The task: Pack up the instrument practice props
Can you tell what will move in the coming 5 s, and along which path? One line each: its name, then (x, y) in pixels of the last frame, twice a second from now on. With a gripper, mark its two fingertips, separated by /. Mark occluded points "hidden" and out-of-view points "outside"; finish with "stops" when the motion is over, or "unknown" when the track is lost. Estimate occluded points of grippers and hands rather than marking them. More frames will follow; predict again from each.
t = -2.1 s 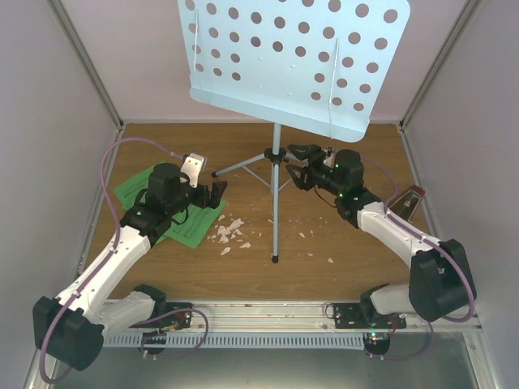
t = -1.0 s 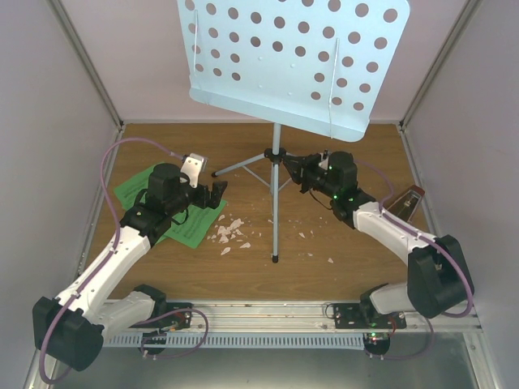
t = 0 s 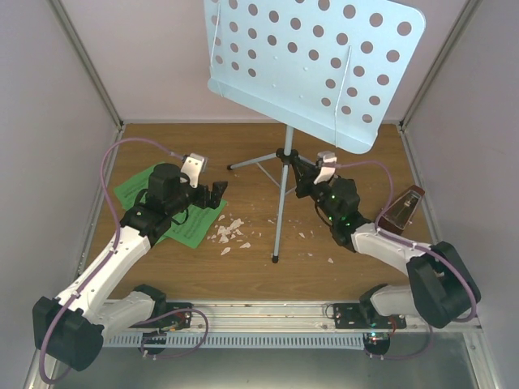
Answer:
light blue music stand: (303, 90) (306, 92) (306, 92) (306, 92) (306, 92) (306, 92) (306, 92) (305, 93) (298, 95) (295, 106) (293, 117)
robot's left gripper: (199, 173)/(227, 184) (200, 173)/(227, 184) (200, 173)/(227, 184) (201, 174)/(229, 185) (240, 184)/(256, 195) (269, 187)/(278, 194) (281, 183)/(289, 188) (285, 184)/(287, 185) (281, 183)/(283, 184) (274, 185)/(276, 188) (274, 200)/(275, 203)
robot's right gripper: (295, 162)/(297, 161) (294, 163)/(297, 161) (291, 166)/(312, 150) (332, 139)/(365, 135) (311, 141)/(324, 130) (294, 130)/(299, 116) (290, 122)/(292, 113) (288, 121)/(289, 117) (282, 128)/(284, 124) (275, 150)/(277, 145) (277, 167)/(278, 161)

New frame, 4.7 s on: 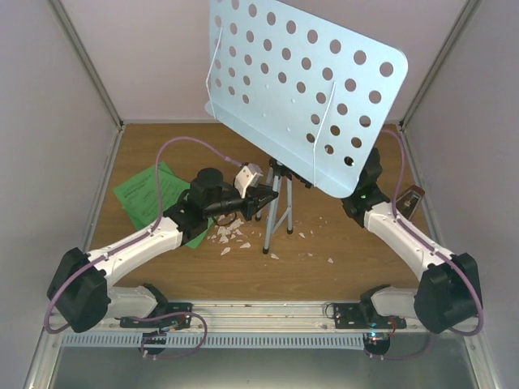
light blue music stand: (298, 111) (290, 120) (286, 125) (287, 124) (289, 121) (291, 116) (294, 117) (294, 116) (298, 114) (314, 112) (319, 113)
robot's left gripper: (274, 190)/(276, 193) (274, 202)/(276, 205) (274, 203)/(276, 206) (275, 203)/(277, 206) (275, 200)/(277, 203) (259, 188)/(279, 212) (271, 179)/(292, 202) (278, 175)/(297, 190) (282, 176)/(298, 190) (287, 173)/(305, 187) (292, 180)/(303, 190)
robot's right gripper: (277, 155)/(279, 151) (278, 171)/(281, 162) (279, 170)/(285, 149) (274, 160)/(278, 143) (273, 158)/(275, 150) (274, 156)/(276, 148) (276, 157)/(278, 150) (280, 156)/(282, 149) (282, 154)/(285, 148) (292, 150)/(295, 145) (296, 147)/(300, 143)

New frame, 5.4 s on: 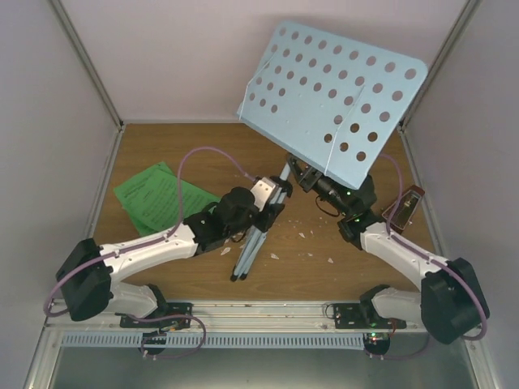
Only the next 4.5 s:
light blue music stand: (320, 118) (291, 150) (281, 158) (292, 172) (296, 179) stops
robot's left gripper: (272, 197)/(284, 206) (251, 226)/(263, 233) (245, 224)/(257, 229) (250, 226)/(260, 232) (249, 221)/(259, 229) (253, 214)/(262, 223) (264, 193)/(277, 208) (267, 168)/(287, 187) (161, 163)/(189, 161) (142, 205)/(170, 198)
robot's right gripper: (289, 154)/(291, 153) (281, 174)/(287, 176) (295, 183)/(308, 190) (319, 190)/(338, 198) (335, 193)/(357, 202) (338, 192)/(363, 201) (338, 190)/(365, 198) (330, 180)/(361, 181) (371, 169)/(403, 174) (363, 192)/(395, 193)

